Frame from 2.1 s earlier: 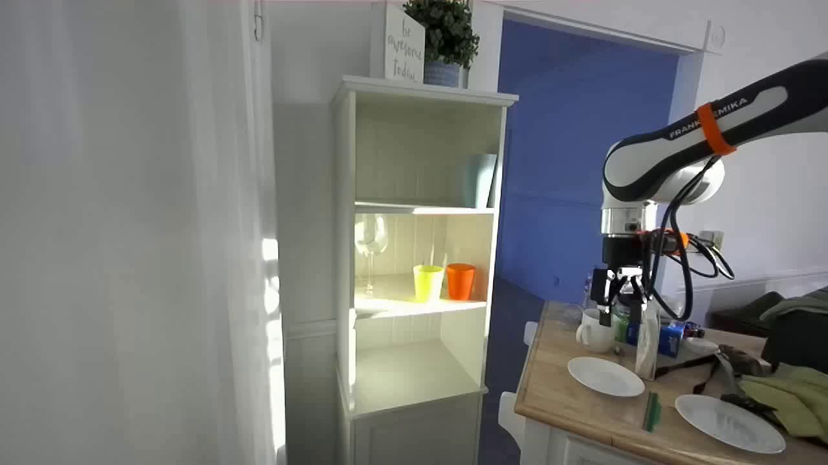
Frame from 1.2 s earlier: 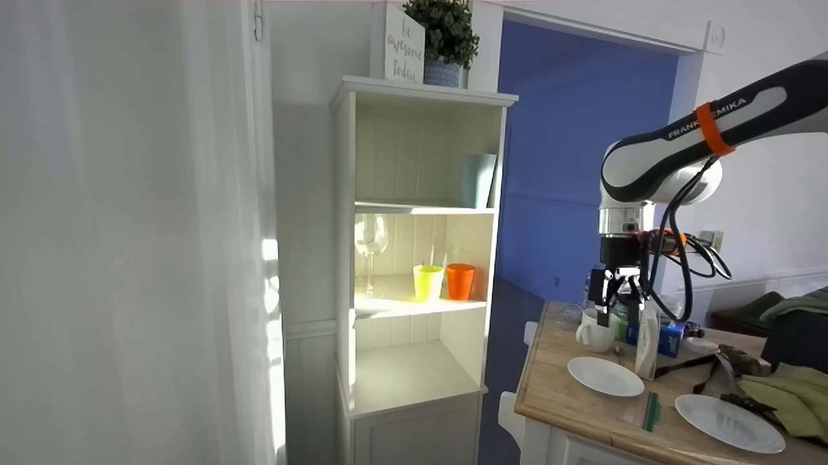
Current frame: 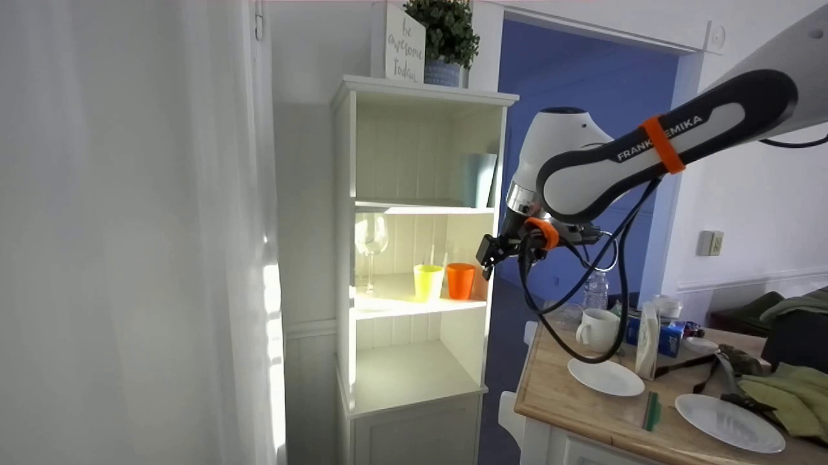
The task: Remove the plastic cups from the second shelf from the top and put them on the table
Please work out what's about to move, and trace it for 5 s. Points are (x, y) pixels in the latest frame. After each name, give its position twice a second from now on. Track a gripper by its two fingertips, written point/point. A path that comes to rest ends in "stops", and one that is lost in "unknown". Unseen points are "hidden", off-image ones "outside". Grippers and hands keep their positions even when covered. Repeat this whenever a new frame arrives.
gripper: (523, 274)/(488, 277) (496, 266)/(464, 269) (488, 260)/(456, 262) (483, 257)/(451, 258) (476, 250)/(445, 247) (469, 259)/(438, 255) (465, 262)/(435, 256) (460, 268)/(434, 264) (454, 271)/(437, 268) stops

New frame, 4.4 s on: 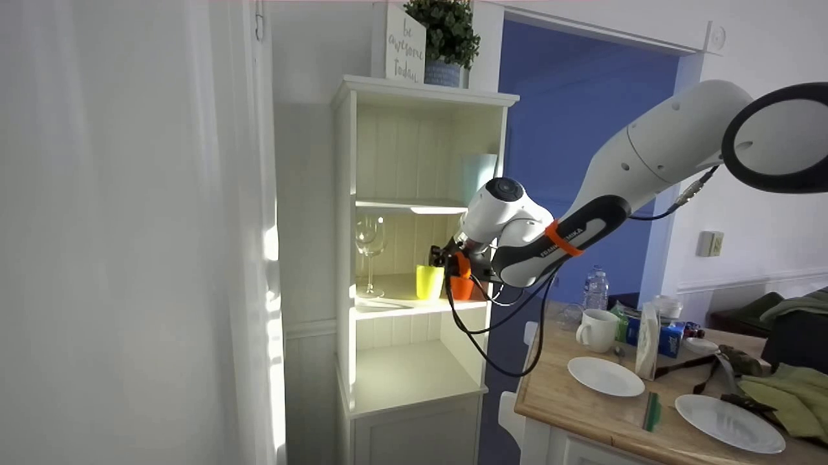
yellow plastic cup: (430, 283) (428, 282) (426, 280) (428, 279) (434, 283) (447, 290) (462, 298) (491, 296) (541, 289) (586, 295) (594, 291)
orange plastic cup: (459, 282) (457, 280) (454, 279) (455, 280) (463, 283) (477, 288) (493, 293) (524, 293) (576, 290) (622, 300) (626, 300)
gripper: (455, 274)/(434, 271) (451, 274)/(437, 272) (442, 271)/(439, 271) (443, 271)/(440, 271) (452, 275)/(449, 274) (461, 279)/(458, 279) (475, 287)/(471, 287) (509, 282)/(505, 282) (561, 273)/(557, 272) (608, 288)/(604, 287) (614, 286)/(611, 285)

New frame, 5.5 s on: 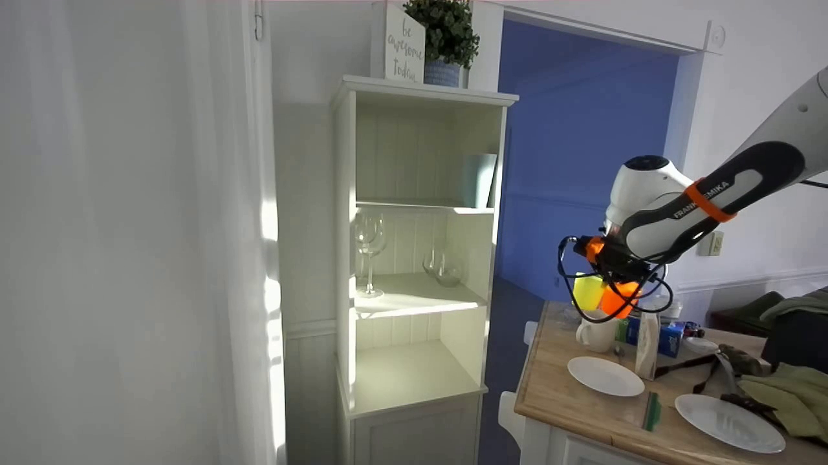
yellow plastic cup: (589, 292) (597, 323) (598, 328) (587, 330) (575, 333) (571, 335) stops
orange plastic cup: (618, 300) (631, 325) (629, 329) (617, 331) (604, 333) (599, 335) stops
gripper: (608, 287)/(604, 286) (617, 314)/(613, 313) (617, 319)/(614, 318) (598, 320)/(595, 319) (589, 323)/(585, 323) (586, 325)/(583, 324) (588, 330)/(585, 330) (594, 333)/(582, 330) (604, 335)/(575, 329) (600, 325)/(568, 318) (595, 316)/(563, 311)

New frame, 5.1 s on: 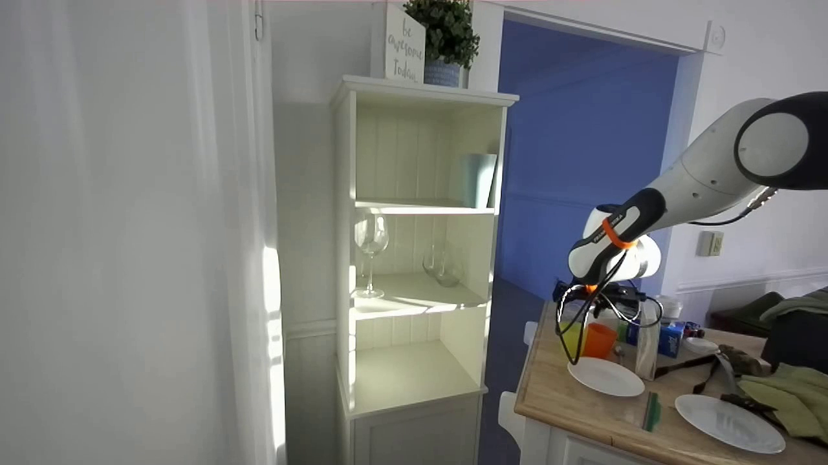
gripper: (593, 316)/(562, 312) (586, 322)/(555, 324) (580, 332)/(562, 335) (576, 334)/(563, 336) (567, 336)/(559, 338) (560, 337)/(554, 338) (557, 333)/(556, 333) (553, 332)/(552, 332) (555, 332)/(552, 332) (566, 329)/(548, 331) (596, 309)/(561, 306)

